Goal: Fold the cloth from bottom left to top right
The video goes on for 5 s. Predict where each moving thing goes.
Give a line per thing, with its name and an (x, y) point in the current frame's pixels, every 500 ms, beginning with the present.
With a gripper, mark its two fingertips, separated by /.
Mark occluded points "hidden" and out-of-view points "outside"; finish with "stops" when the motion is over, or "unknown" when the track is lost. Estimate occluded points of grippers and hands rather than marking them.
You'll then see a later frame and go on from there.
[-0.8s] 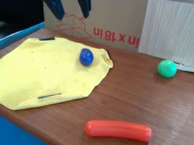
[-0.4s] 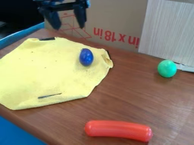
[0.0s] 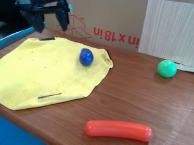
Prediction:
yellow cloth: (48, 72) (48, 72) (48, 72) (48, 72) (48, 72) (48, 72) (48, 72) (48, 72) (48, 72) (53, 71) (58, 70)
black robot gripper: (40, 33)/(65, 31) (19, 48)/(43, 47) (6, 59)/(23, 58) (0, 64)/(8, 63) (0, 65)/(2, 63) outside outside (0, 78)/(0, 76) (0, 80)/(1, 79) (13, 69)/(16, 69) (27, 58)/(31, 58)

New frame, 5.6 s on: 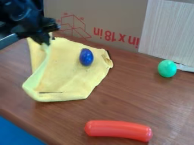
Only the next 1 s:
yellow cloth: (63, 69) (71, 65) (78, 63)
black robot gripper: (42, 45)/(48, 45) (68, 44)/(74, 43) (85, 46)/(91, 46)

